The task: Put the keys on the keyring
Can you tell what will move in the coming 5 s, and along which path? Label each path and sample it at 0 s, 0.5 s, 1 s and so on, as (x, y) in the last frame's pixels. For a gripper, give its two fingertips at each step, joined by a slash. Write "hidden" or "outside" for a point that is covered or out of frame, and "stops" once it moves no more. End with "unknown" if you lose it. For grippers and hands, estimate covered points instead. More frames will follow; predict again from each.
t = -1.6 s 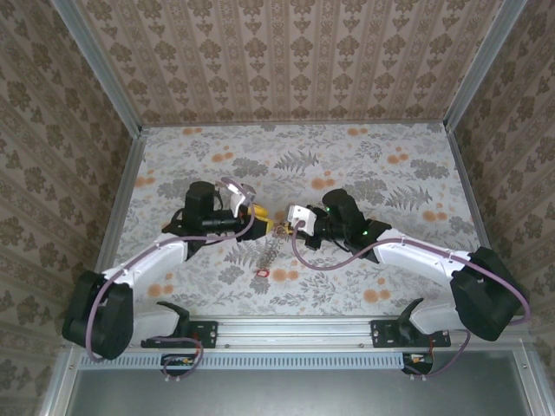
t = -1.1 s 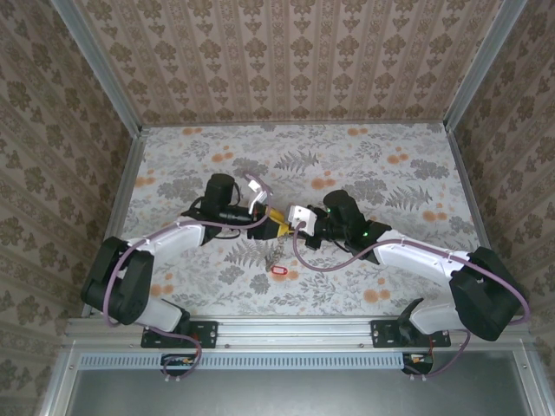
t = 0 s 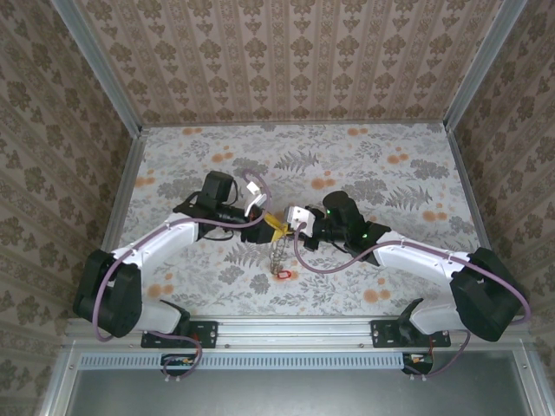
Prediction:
large keyring with small rings: (278, 250) (279, 247) (280, 244) (281, 243) (284, 244) (288, 246) (292, 249) stops
key with red tag: (282, 276) (281, 271) (280, 266) (279, 265) (279, 266) (286, 272) (294, 276) stops
robot's left gripper: (280, 227)/(282, 234) (275, 221)/(277, 230) (280, 225)/(284, 231) (284, 224)/(285, 227) (280, 225)/(281, 231) (276, 216)/(279, 226) (287, 218)/(288, 229) (292, 225)/(293, 235) (292, 230)/(292, 230) stops
robot's right gripper: (284, 227)/(284, 226) (290, 222)/(290, 221) (290, 221)/(290, 220) (290, 221)/(290, 220) (291, 225)/(291, 224) (294, 227)/(294, 227) (294, 231)/(294, 230) (293, 231)/(293, 230) (295, 230)/(295, 229) stops

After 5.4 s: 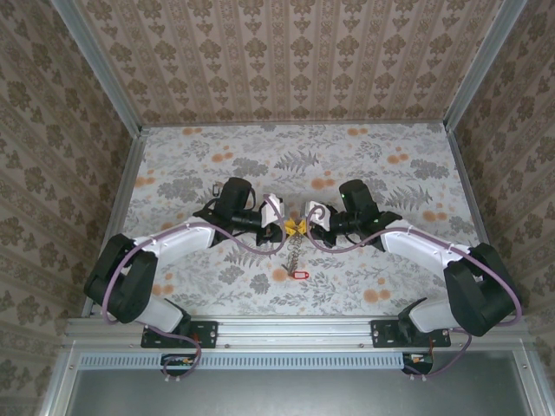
robot's right gripper: (299, 229)/(299, 229) (298, 227)/(298, 227) (299, 228)/(299, 227) (298, 228)/(298, 227) (314, 212)/(319, 203) (328, 208)/(336, 208) (328, 214)/(336, 214) (328, 212)/(332, 213) stops

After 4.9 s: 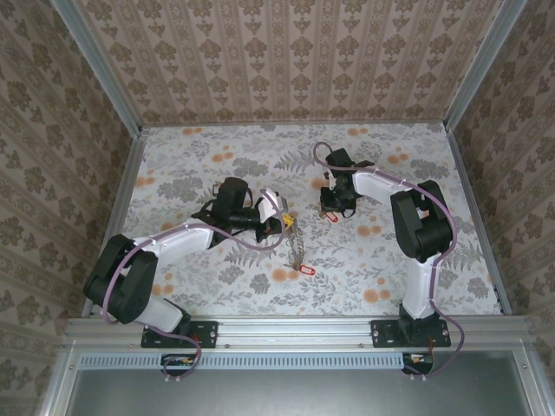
key with red tag: (329, 216) (329, 215) (324, 212) (313, 216) (301, 222) (297, 221) (298, 218) (300, 220) (301, 224) (300, 228) (300, 230)
robot's right gripper: (325, 210)/(329, 210) (325, 210)/(328, 210) (329, 207)/(330, 207) (313, 212)/(313, 211) (298, 218)/(298, 217) (294, 216)/(294, 215) (296, 211)/(296, 210) (298, 209)/(298, 209) (306, 209)/(309, 204) (302, 223)/(304, 215) (300, 225)/(301, 218)

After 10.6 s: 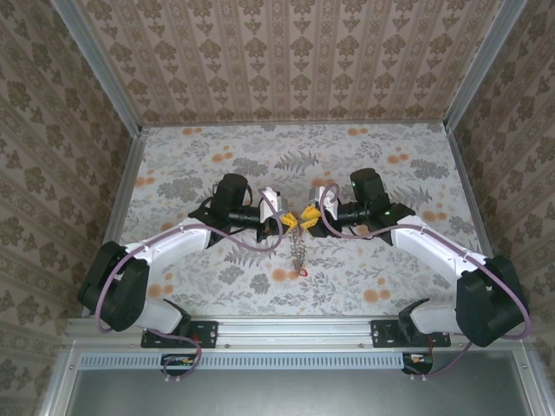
key with red tag: (301, 272) (301, 272) (300, 273) (297, 274) (295, 273) (297, 272) (297, 271) (292, 274) (287, 276) (288, 274) (295, 273)

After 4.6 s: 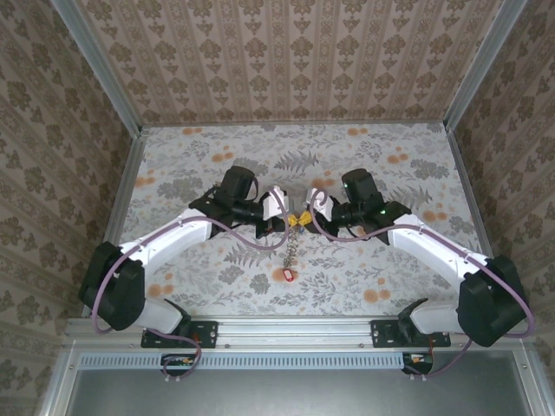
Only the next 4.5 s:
key with red tag: (289, 274) (297, 273) (301, 272) (297, 274) (296, 276) (295, 276) (294, 273) stops

